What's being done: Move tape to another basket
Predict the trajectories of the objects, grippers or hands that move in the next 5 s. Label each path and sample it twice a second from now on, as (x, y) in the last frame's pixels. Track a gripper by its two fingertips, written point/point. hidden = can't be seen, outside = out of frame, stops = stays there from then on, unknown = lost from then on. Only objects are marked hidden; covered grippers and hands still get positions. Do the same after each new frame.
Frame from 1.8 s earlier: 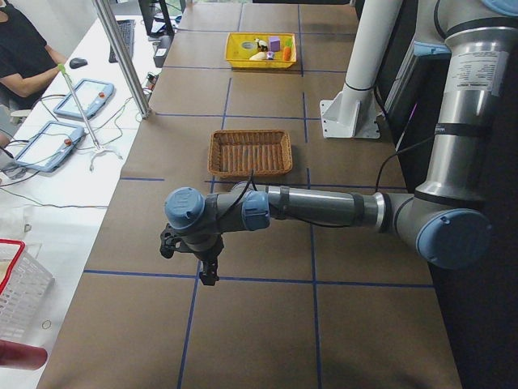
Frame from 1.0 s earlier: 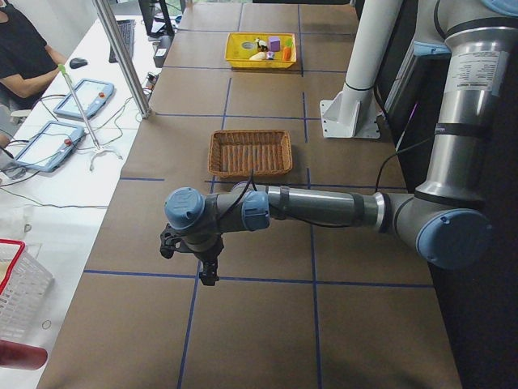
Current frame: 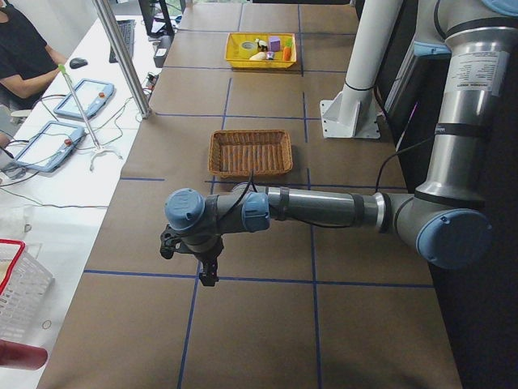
yellow tape roll: (248, 49) (248, 49) (248, 49) (248, 49) (248, 49) (248, 49) (247, 49) (245, 48) (239, 44) (234, 39) (235, 43)
left gripper: (208, 285)/(210, 280) (208, 285)/(209, 280) (207, 285)/(209, 280) (207, 285)/(208, 280) (206, 285)/(208, 280) (206, 285)/(208, 280) (206, 285)/(208, 280) (206, 284)/(208, 280) (206, 284)/(208, 279) (206, 284)/(207, 279) (209, 243)/(211, 238)
right gripper: outside outside (242, 31)/(242, 28) (243, 37)/(243, 34) (245, 44)/(245, 41) (246, 46)/(246, 43) (246, 46)/(246, 43) (244, 44)/(244, 42) (239, 40)/(239, 38) stops

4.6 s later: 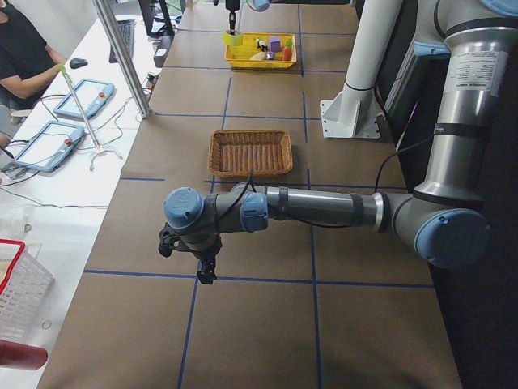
yellow tape roll: (232, 38) (235, 45) (239, 52) (245, 55) (257, 56) (273, 57) (279, 58) stops
left gripper: (206, 284)/(207, 279) (211, 225)/(213, 221) (216, 167)/(219, 163) (229, 122)/(231, 117) (248, 98)/(248, 92) (260, 85)/(260, 77) (267, 79)/(267, 71) (272, 77)/(272, 70) (276, 75)/(276, 68) stops
right gripper: (232, 35)/(232, 32) (237, 41)/(237, 38) (241, 48)/(241, 44) (249, 50)/(249, 46) (260, 50)/(260, 46) (274, 51)/(274, 47) (279, 52)/(279, 47) stops

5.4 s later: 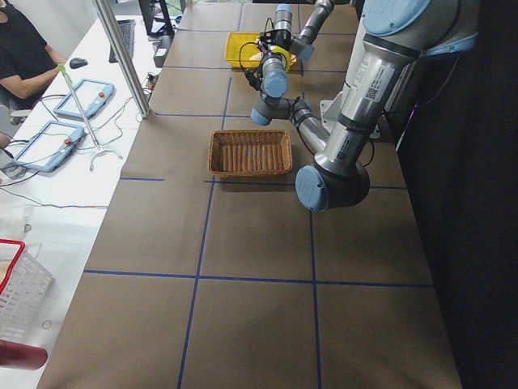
yellow tape roll: (277, 61) hidden hidden hidden hidden (253, 155) hidden hidden hidden hidden (252, 156)
left gripper: (274, 74)/(274, 70) (260, 86)/(260, 82) (246, 98)/(246, 94) (235, 112)/(236, 108) (242, 132)/(242, 128) (249, 153)/(249, 149) (240, 170)/(241, 166) (224, 185)/(225, 182) (208, 200)/(209, 198) (199, 240)/(201, 236) (191, 285)/(194, 279)
right gripper: (282, 53)/(282, 45) (264, 54)/(264, 47) (246, 55)/(246, 49) (231, 53)/(231, 49) (227, 41)/(227, 38) (224, 30)/(224, 27) outside outside outside outside outside

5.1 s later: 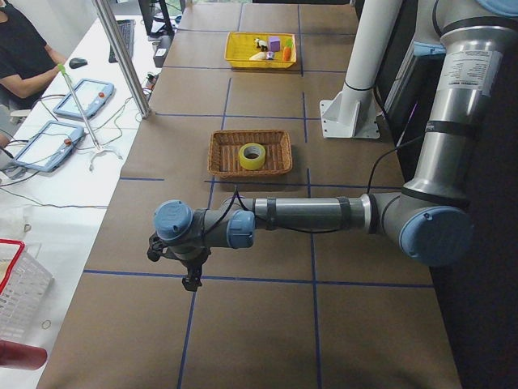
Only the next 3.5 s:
left gripper: (190, 291)/(193, 285) (200, 285)/(203, 280) (209, 289)/(211, 284) (216, 294)/(218, 289) stops

